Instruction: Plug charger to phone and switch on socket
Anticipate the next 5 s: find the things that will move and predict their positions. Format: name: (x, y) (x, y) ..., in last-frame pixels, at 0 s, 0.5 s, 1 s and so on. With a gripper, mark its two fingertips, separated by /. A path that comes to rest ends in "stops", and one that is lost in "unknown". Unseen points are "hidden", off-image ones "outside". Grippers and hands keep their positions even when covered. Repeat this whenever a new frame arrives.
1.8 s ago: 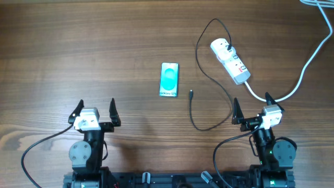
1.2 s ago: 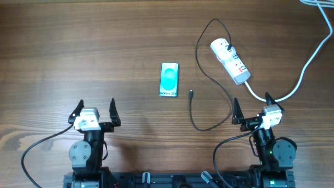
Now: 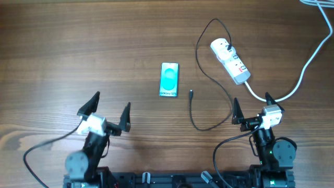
robot's left gripper: (99, 92)/(128, 102) (69, 70)/(107, 83) (131, 60)/(159, 56) (150, 64)/(176, 62) (157, 74)/(180, 72) (157, 77)/(179, 77) (158, 81)/(180, 81) (158, 82)/(180, 83) (160, 83)/(177, 84) (161, 83)/(177, 83) (160, 73)/(181, 73)

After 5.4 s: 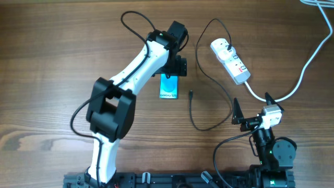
blue-screen Galaxy phone: (169, 82) (169, 82) (170, 83) (164, 71) (173, 58) (160, 41) (156, 38) (156, 38) hidden hidden hidden
robot's left gripper: (156, 74)/(180, 74) (157, 82)/(180, 82) (163, 84)/(179, 84) (154, 71)/(171, 69) (171, 66)/(183, 56) (157, 47)/(158, 29) (156, 47)/(156, 27) stops
robot's right gripper: (235, 99)/(264, 93) (235, 99)/(264, 93) (235, 99)/(264, 93) (236, 99)/(264, 93) (235, 99)/(264, 93) (222, 108)/(246, 93) (232, 103)/(246, 95) (203, 89)/(226, 87) (147, 49)/(177, 43) (147, 45)/(165, 43) (152, 42)/(159, 41)

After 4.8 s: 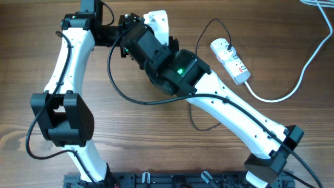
blue-screen Galaxy phone: hidden hidden hidden hidden (175, 38) (168, 39) (161, 41) (136, 46) (112, 52) (105, 55) (102, 57)
robot's left gripper: (156, 47)/(156, 27) (155, 48)/(155, 26) (155, 49)/(155, 24) (157, 46)/(156, 24) (155, 45)/(154, 22) (155, 42)/(154, 27) (155, 37)/(154, 33) (150, 36)/(150, 35) (115, 44)/(115, 44) (96, 54)/(97, 53) (97, 54)/(97, 53)
robot's right gripper: (150, 42)/(162, 41) (155, 41)/(156, 41) (168, 44)/(168, 45) (164, 50)/(164, 51) (176, 32)/(177, 33) (158, 40)/(158, 41) (156, 39)/(156, 40) (160, 21)/(180, 41) (190, 75)/(217, 81) (190, 104)/(206, 105) (185, 100)/(196, 100)

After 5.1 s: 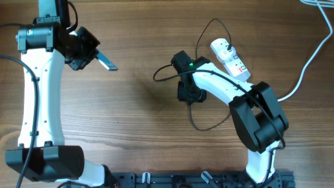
blue-screen Galaxy phone: (101, 57) (101, 57) (101, 57) (101, 57) (101, 57) (139, 25) (160, 34) (164, 38) stops
black charging cable: (211, 78) (211, 78) (211, 78) (211, 78) (211, 78) (195, 80) (197, 76) stops
robot's left gripper: (97, 54)/(97, 53) (97, 54)/(97, 54) (97, 54)/(97, 54) (97, 54)/(97, 54) (97, 53)/(97, 53) (138, 25)/(139, 25) (163, 35)/(164, 35) (163, 38)/(164, 38) stops
robot's right gripper: (186, 99)/(195, 100) (188, 99)/(194, 99) (189, 100)/(193, 101) (190, 101)/(193, 101) (191, 100)/(191, 100) (165, 97)/(165, 97) (168, 87)/(168, 87) (167, 83)/(167, 83) (168, 82)/(168, 82) (168, 82)/(168, 81) (165, 79)/(166, 79)

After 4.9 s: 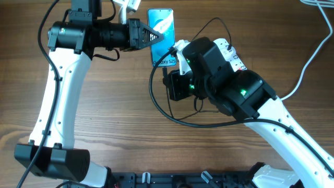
blue-screen Galaxy phone: (162, 38) (161, 42) (173, 76) (168, 78) (181, 83) (181, 87) stops
black charging cable: (195, 74) (194, 76) (194, 80) (194, 80) (200, 82) (203, 84) stops
robot's left gripper: (162, 38)/(162, 38) (160, 42)/(160, 42) (173, 74)/(173, 74) (168, 76)/(168, 76) (182, 82)/(182, 82) (179, 88)/(183, 87) (168, 87)/(182, 85) (115, 37)/(144, 33) (108, 41)/(139, 36) stops
robot's right gripper: (165, 79)/(166, 79) (164, 75)/(177, 71) (210, 66)/(239, 73) (211, 66)/(239, 74) (211, 66)/(239, 74) (210, 67)/(238, 74) (210, 67)/(239, 74) (244, 54)/(273, 66) (253, 52)/(278, 65) (243, 53)/(262, 66) (240, 55)/(257, 69)

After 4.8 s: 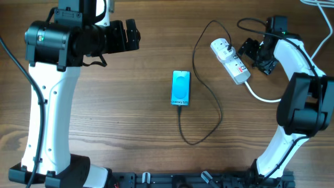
robot's right gripper: (241, 54)/(259, 68) (237, 56)/(255, 70) (237, 57)/(255, 71) (235, 58)/(253, 71) (238, 56)/(257, 70) (262, 84)/(288, 97) (263, 100)/(291, 111) (247, 95)/(277, 94) (230, 101)/(258, 92) (239, 97)/(267, 94) (242, 96)/(271, 95)

